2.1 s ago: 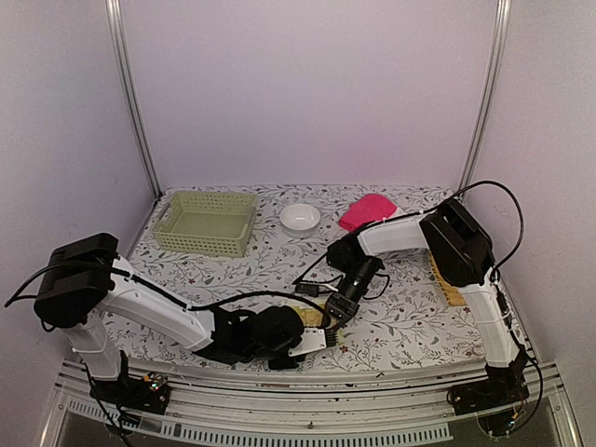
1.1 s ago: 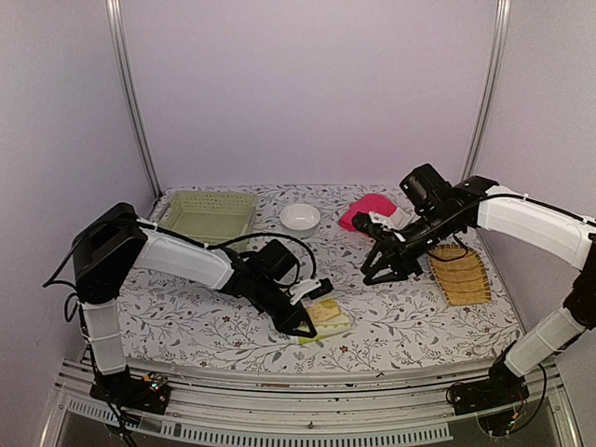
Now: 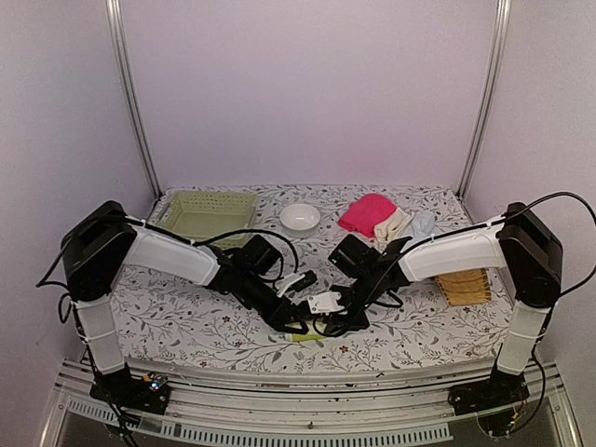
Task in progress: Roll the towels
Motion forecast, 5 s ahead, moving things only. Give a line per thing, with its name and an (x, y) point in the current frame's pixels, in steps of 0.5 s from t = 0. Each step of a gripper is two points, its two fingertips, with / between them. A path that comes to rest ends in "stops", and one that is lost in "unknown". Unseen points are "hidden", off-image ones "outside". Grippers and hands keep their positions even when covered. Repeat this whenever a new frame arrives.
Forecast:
yellow-green patterned towel: (312, 324) (310, 333) (308, 332) (308, 332) (314, 329) (324, 326) (325, 327) (321, 331) (312, 334) (307, 332) (307, 332)
robot's left gripper: (298, 324)/(306, 331) (277, 326)/(287, 346) (310, 323)/(314, 345) (309, 331)/(312, 349) (313, 334)/(314, 342) (326, 326)/(328, 331) (323, 328)/(326, 330) (321, 328)/(325, 330) (280, 316)/(291, 327) (281, 324)/(291, 348) (306, 324)/(310, 349)
robot's right gripper: (326, 334)/(324, 329) (321, 341)/(320, 338) (322, 339)/(322, 337) (322, 339)/(322, 337) (332, 313)/(329, 306) (361, 287)/(358, 275) (343, 328)/(340, 312) (334, 332)/(332, 324) (322, 337)/(321, 333) stops

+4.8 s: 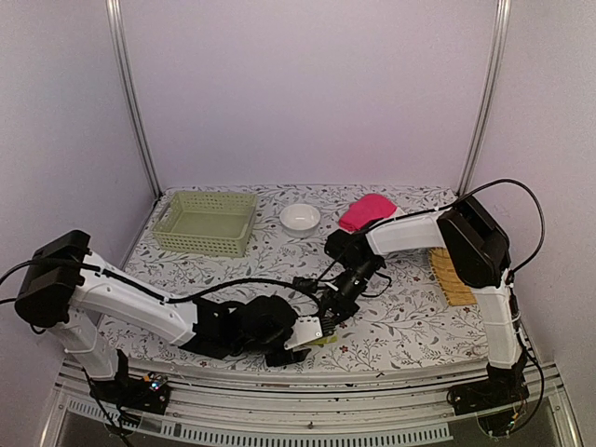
yellow-green patterned towel: (307, 332) hidden hidden (311, 317) (307, 317) (301, 313) (286, 281) (265, 238) (228, 205) (217, 208) (225, 221)
robot's left gripper: (303, 324)/(309, 350) (306, 326)/(308, 348) (305, 322)/(308, 338) (308, 318)/(311, 326) (308, 319)/(311, 324) (301, 315)/(305, 319) (283, 283)/(288, 286) (267, 239)/(273, 242) (221, 193)/(228, 194) (212, 213)/(219, 215) (222, 223)/(228, 225)
robot's right gripper: (319, 333)/(319, 331) (319, 333)/(318, 331) (331, 313)/(328, 307) (365, 280)/(363, 272) (355, 301)/(353, 290) (358, 294)/(357, 284) (375, 264)/(377, 256) stops

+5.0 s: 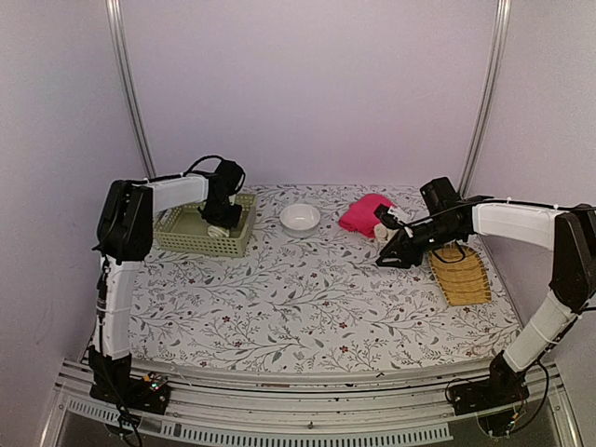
yellow-green patterned towel: (224, 221) (230, 221) (236, 221) (240, 222) (241, 224) (242, 225) (242, 225) (242, 225) hidden hidden hidden
robot's left gripper: (221, 223)/(227, 224) (235, 225)/(241, 225) (241, 226)/(246, 226) (240, 230)/(247, 229) (240, 230)/(251, 230) (237, 221)/(251, 220) (231, 206)/(245, 206) (269, 220)/(296, 242) (265, 231)/(299, 250) (283, 236)/(310, 251) (285, 242)/(310, 256)
robot's right gripper: (378, 263)/(381, 255) (377, 265)/(381, 257) (377, 266)/(381, 259) (377, 267)/(381, 259) (377, 267)/(381, 260) (378, 268)/(381, 260) (384, 256)/(389, 249) (406, 218)/(415, 213) (403, 223)/(414, 219) (409, 238)/(420, 232) (417, 235)/(418, 234)

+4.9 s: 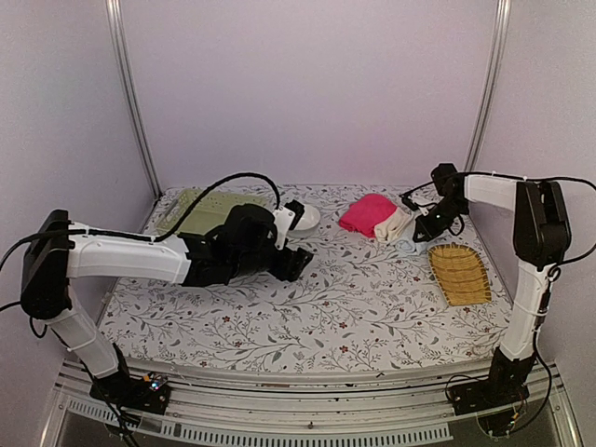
light blue towel: (416, 235) (418, 200) (386, 187) (423, 176) (360, 246) (369, 287) (370, 291) (363, 286) (323, 217) (294, 277) (270, 326)
robot's left gripper: (286, 242)/(311, 256) (275, 242)/(301, 254) (254, 230)/(282, 239) (237, 233)/(264, 242) (290, 270)/(303, 284) (302, 297)/(314, 309) (312, 311)/(324, 316) (316, 303)/(316, 303) (203, 134)/(203, 134) (229, 210)/(229, 210) (231, 247)/(231, 247)
robot's right gripper: (415, 239)/(416, 239) (422, 120)/(423, 119) (385, 126)/(385, 125) (446, 42)/(445, 40) (390, 101)/(390, 100) (410, 197)/(411, 196) (408, 192)/(409, 191) (408, 192)/(409, 191) (435, 120)/(437, 119) (426, 180)/(425, 178) (399, 223)/(400, 221)

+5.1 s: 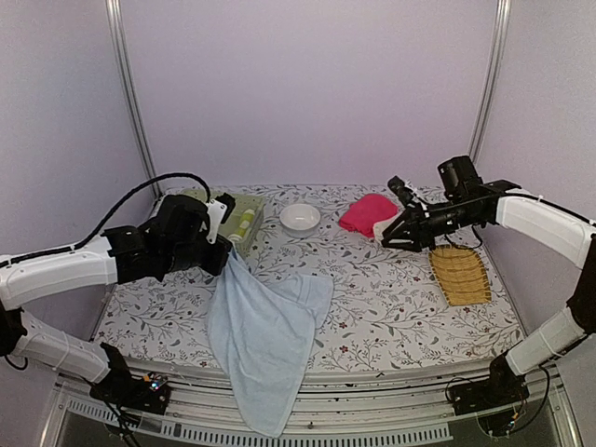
light blue towel: (264, 333) (262, 336) (261, 338) (269, 325) (277, 329) (281, 333) (283, 333) (285, 333) (285, 333) (279, 331) (277, 327)
robot's left gripper: (228, 245)/(228, 245) (210, 259)/(210, 259) (208, 267)/(208, 267) (195, 256)/(195, 256) (242, 242)/(259, 249) (240, 260)/(260, 268) (231, 246)/(251, 252) (302, 284)/(321, 293) (315, 295)/(334, 306) (294, 293)/(300, 297) (277, 283)/(277, 283)
robot's right gripper: (382, 245)/(383, 236) (335, 326)/(332, 310) (317, 331)/(313, 317) (339, 281)/(339, 280) (353, 287)/(354, 286) (372, 274)/(374, 272) (376, 253)/(379, 246) (362, 284)/(364, 278) stops

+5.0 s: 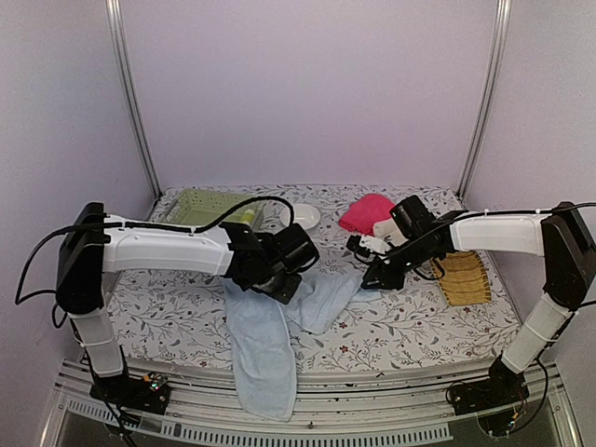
light blue towel: (277, 328) (273, 318) (266, 318) (260, 318) (256, 316) (257, 301) (273, 220) (274, 231) (290, 302) (299, 326) (301, 328)
robot's left gripper: (279, 284)/(280, 284) (235, 276)/(235, 276) (224, 273)/(225, 273) (222, 270)/(222, 270) (220, 268)/(221, 268) (202, 244)/(203, 245) (149, 173)/(150, 173) (116, 189)/(117, 189) (160, 208)/(161, 208) (159, 223)/(178, 223) (182, 271)/(187, 271)
robot's right gripper: (363, 286)/(365, 280) (327, 306)/(327, 296) (317, 330)/(317, 317) (314, 335)/(314, 317) (316, 317)/(319, 303) (345, 248)/(346, 246) (402, 163)/(404, 161) (452, 198)/(452, 196) (417, 235)/(418, 231) (398, 222)/(409, 213) (405, 269)/(410, 262)

